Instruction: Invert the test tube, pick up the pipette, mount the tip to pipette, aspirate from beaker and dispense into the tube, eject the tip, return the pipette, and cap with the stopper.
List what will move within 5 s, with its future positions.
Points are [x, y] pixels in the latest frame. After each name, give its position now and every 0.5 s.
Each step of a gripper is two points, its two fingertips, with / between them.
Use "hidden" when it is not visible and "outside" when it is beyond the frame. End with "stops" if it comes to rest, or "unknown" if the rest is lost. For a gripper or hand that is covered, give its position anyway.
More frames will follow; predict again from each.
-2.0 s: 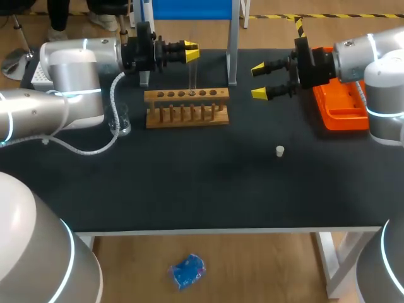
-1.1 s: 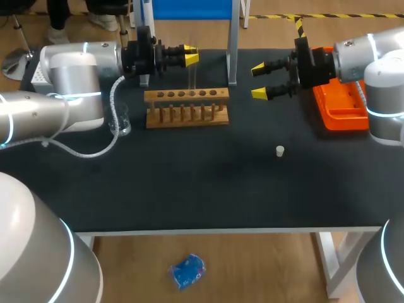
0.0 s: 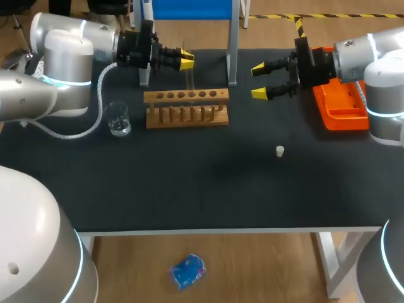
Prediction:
clear glass test tube: [189, 70] [190, 72] [191, 74] [191, 74] [191, 75] [192, 78] [192, 81] [192, 85] stops
robot's left gripper: [194, 58]/[194, 62] [197, 59]/[197, 63] [196, 61]/[197, 65] [196, 61]/[197, 65] [197, 62]/[197, 65] [196, 64]/[197, 68] [197, 67]/[198, 71] [196, 71]/[197, 75] [196, 75]/[197, 80] [197, 74]/[199, 83] [188, 61]/[192, 83]

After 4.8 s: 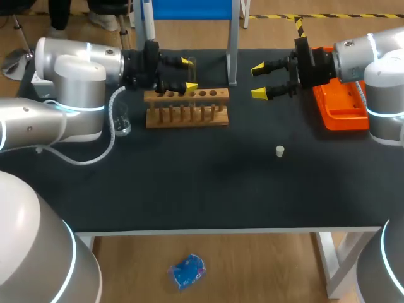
robot's left gripper: [193, 66]/[197, 84] [176, 61]/[182, 83] [161, 65]/[169, 88] [147, 64]/[158, 85] [87, 71]/[105, 90] [77, 75]/[97, 94] [53, 70]/[75, 88] [21, 60]/[45, 74] [27, 55]/[50, 66] [27, 55]/[50, 65] [27, 55]/[52, 60]

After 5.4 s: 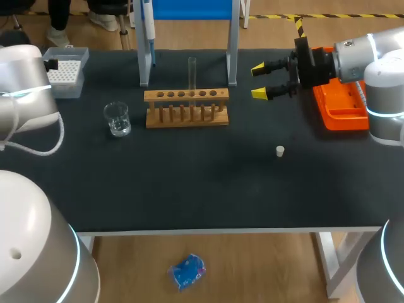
robot's left gripper: [29, 60]/[56, 62] [33, 62]/[59, 63] [34, 64]/[60, 64] [38, 64]/[59, 63] [40, 64]/[59, 63] [47, 65]/[52, 65] [47, 64]/[49, 64] [44, 56]/[46, 56] [41, 43]/[43, 43] [38, 33]/[39, 34] [37, 35]/[39, 35]

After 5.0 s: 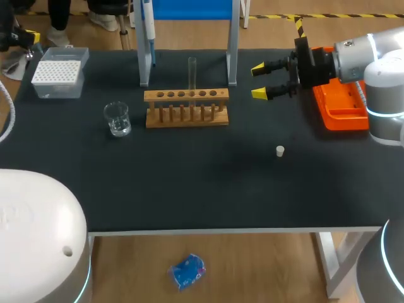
translucent blue pipette tip: [39, 47] [56, 62] [59, 68] [58, 71] [79, 91] [113, 109] [149, 110] [157, 110] [173, 113] [189, 114] [194, 113]
robot's left gripper: [37, 35]/[39, 35] [55, 51]/[56, 52] [56, 58]/[57, 59] [57, 61]/[58, 63] [79, 80]/[79, 82] [114, 99]/[114, 101] [152, 102]/[152, 104] [160, 100]/[160, 101] [170, 105]/[170, 107] [199, 104]/[199, 106] [201, 104]/[201, 106]
robot's right gripper: [250, 93]/[249, 74] [250, 93]/[249, 74] [250, 93]/[249, 74] [250, 93]/[249, 74] [250, 93]/[249, 74] [250, 93]/[249, 74] [250, 93]/[249, 74] [250, 93]/[249, 74] [250, 93]/[249, 74] [250, 93]/[249, 74] [236, 105]/[231, 84]

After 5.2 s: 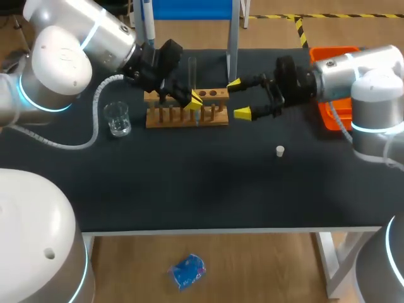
translucent blue pipette tip: [196, 112] [196, 112] [196, 112] [196, 112] [196, 112] [196, 112] [210, 111] [233, 109] [251, 108] stops
robot's left gripper: [201, 104]/[201, 106] [201, 104]/[201, 106] [201, 104]/[201, 106] [201, 104]/[201, 106] [201, 104]/[201, 106] [201, 104]/[201, 106] [201, 97]/[201, 113] [201, 95]/[201, 116] [201, 95]/[201, 116] [179, 87]/[185, 107] [138, 76]/[149, 96]
robot's right gripper: [232, 113]/[225, 91] [212, 129]/[203, 107] [199, 133]/[190, 110] [189, 130]/[183, 110] [188, 123]/[185, 112] [188, 119]/[187, 118] [194, 115]/[193, 114] [226, 110]/[225, 109] [241, 112]/[241, 111] stops

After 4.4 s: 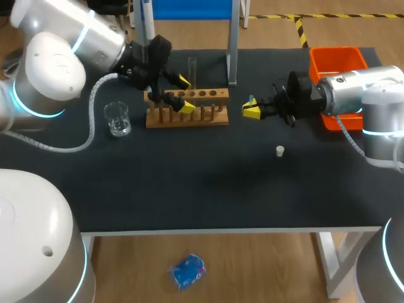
robot's left gripper: [189, 88]/[193, 108] [141, 76]/[152, 96] [136, 75]/[147, 96] [118, 63]/[128, 85] [94, 36]/[104, 57] [115, 17]/[131, 33] [130, 16]/[151, 29] [137, 10]/[161, 20] [137, 7]/[164, 14] [136, 10]/[164, 14] [134, 6]/[162, 9]

